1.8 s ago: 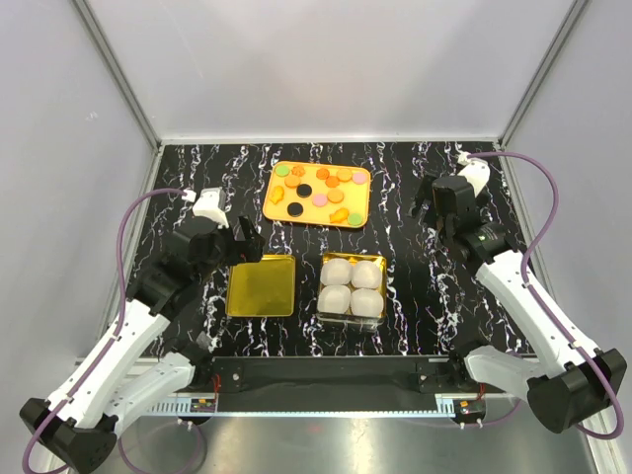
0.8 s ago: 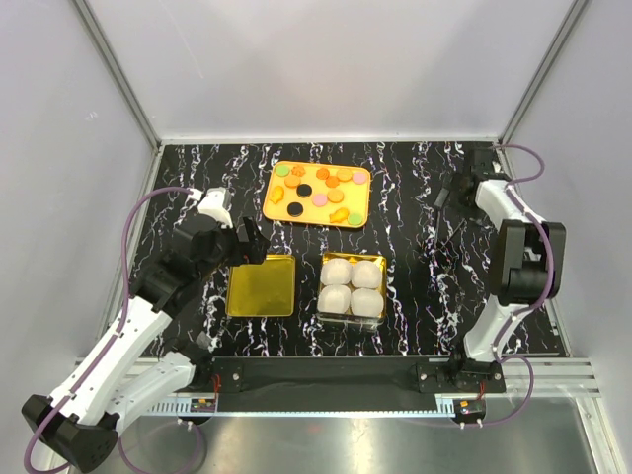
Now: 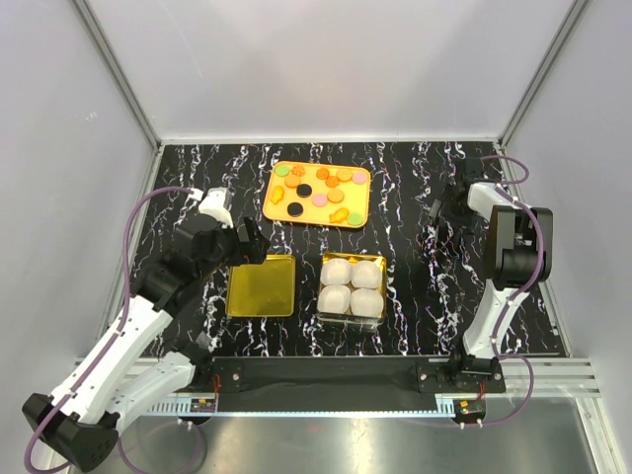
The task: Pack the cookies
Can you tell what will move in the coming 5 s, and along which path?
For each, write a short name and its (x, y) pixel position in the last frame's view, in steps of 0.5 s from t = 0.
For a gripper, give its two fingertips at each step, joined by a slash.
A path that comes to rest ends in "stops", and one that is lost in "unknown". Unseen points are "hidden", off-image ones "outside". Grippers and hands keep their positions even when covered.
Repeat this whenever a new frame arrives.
metal tongs: (448, 221) (447, 223) (443, 225) (440, 219) (436, 202) (403, 198) (365, 206) (351, 205) (346, 204) stops
robot's right gripper: (436, 222)/(463, 232) (434, 222)/(460, 230) (438, 223)/(455, 228) (439, 208)/(453, 213) (434, 199)/(448, 202) (400, 200)/(414, 202) (358, 214)/(372, 213) (347, 209)/(361, 208) (342, 209)/(357, 208) stops

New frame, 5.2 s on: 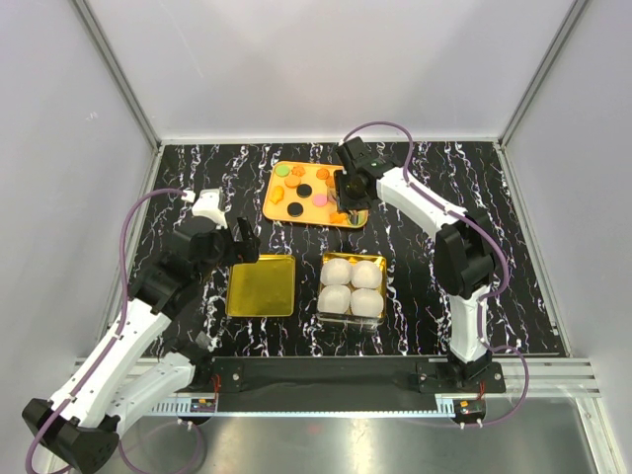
metal tongs: (344, 205) (345, 204) (346, 200) (352, 223) (358, 253) (360, 273) (357, 276) (356, 275) (361, 270) (351, 216) (338, 194)
round orange cookie: (336, 196) (336, 196) (337, 192) (338, 213) (339, 240) (340, 259) (338, 266) stops
robot's right gripper: (341, 211)/(353, 210) (344, 210)/(355, 209) (344, 205)/(356, 203) (353, 208)/(365, 207) (360, 249)/(373, 247) (361, 283)/(374, 281) (355, 282)/(368, 280) (352, 283)/(369, 280) (359, 276)/(374, 273) (352, 221)/(366, 219) (335, 196)/(349, 195)

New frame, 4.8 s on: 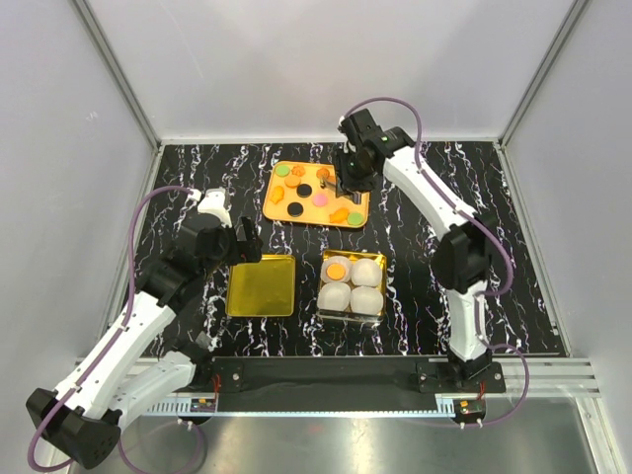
metal tongs: (342, 191) (332, 200) stops
robot's right gripper: (338, 195)/(352, 194) (331, 203)/(346, 201) (328, 210)/(343, 207) (328, 211)/(343, 209) (330, 214)/(344, 212) (330, 209)/(343, 207) stops

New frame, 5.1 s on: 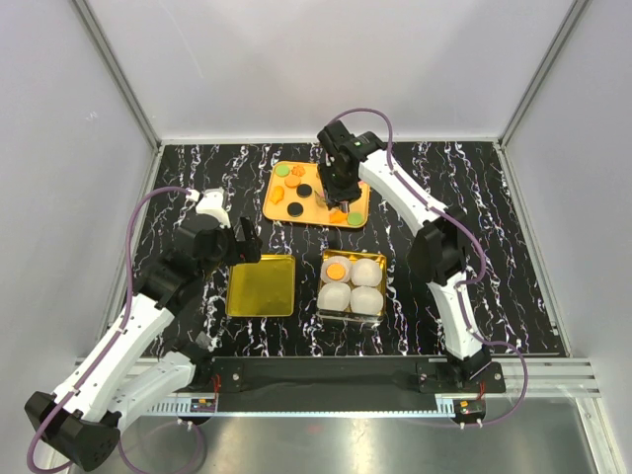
metal tongs: (332, 201) (340, 201) (365, 228) (383, 262) (384, 279) (383, 273) (370, 247) (359, 226) (350, 213) stops
round pink cookie: (323, 197) (330, 193) (349, 213) (363, 243) (367, 267) (365, 273) stops
robot's right gripper: (331, 208)/(343, 205) (337, 206)/(350, 204) (363, 231)/(377, 228) (381, 268)/(395, 266) (382, 290)/(397, 288) (380, 287)/(396, 285) (357, 244)/(373, 241) (356, 230)/(370, 228) (348, 221)/(362, 220) (344, 214)/(358, 212) (346, 220)/(361, 218)

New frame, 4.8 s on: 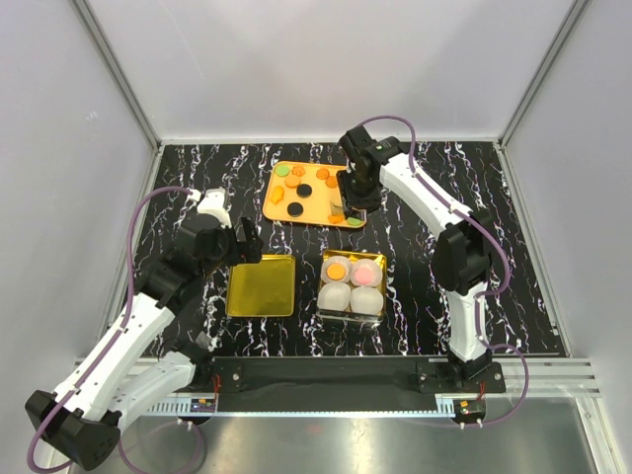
metal tongs: (348, 210) (345, 215) (338, 206) (339, 208) (338, 211) (338, 213) (339, 214) (338, 212) (340, 203) (344, 196) (352, 193)
orange fish-shaped cookie: (337, 215) (335, 215) (329, 213) (329, 213) (329, 213) (329, 213) (329, 213) (329, 213) (331, 207) (333, 200) (338, 195)
robot's right gripper: (347, 217)/(362, 215) (345, 222)/(359, 220) (335, 210)/(349, 209) (337, 214)/(352, 213) (337, 218)/(350, 216) (337, 220)/(349, 218) (336, 221)/(350, 218) (338, 219)/(348, 217) (340, 207)/(350, 205) (344, 201)/(354, 200) (351, 196)/(361, 194)

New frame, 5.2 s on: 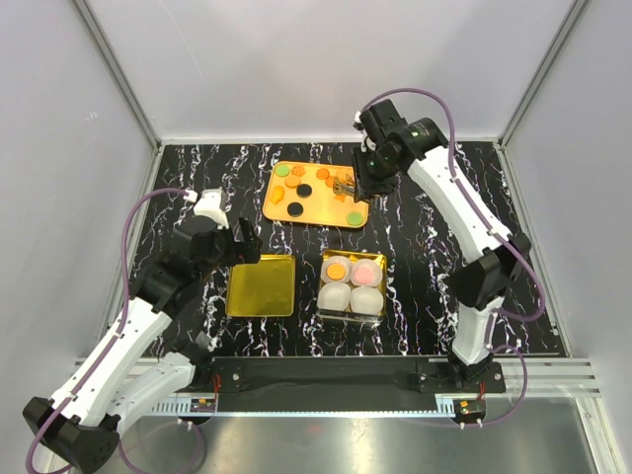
metal tongs: (357, 192) (374, 232) (369, 272) (364, 292) (360, 299) (360, 299) (359, 285) (344, 232) (312, 201) (307, 205) (305, 211)
orange fish-shaped cookie: (341, 193) (347, 226) (341, 270) (339, 290) (338, 297) stops
robot's right gripper: (357, 199)/(368, 198) (374, 236)/(384, 234) (369, 280)/(379, 278) (366, 297)/(376, 294) (362, 305)/(372, 302) (361, 306)/(375, 302) (358, 294)/(372, 290) (344, 243)/(358, 239) (309, 204)/(322, 201) (306, 211)/(321, 207) (305, 216)/(320, 212)

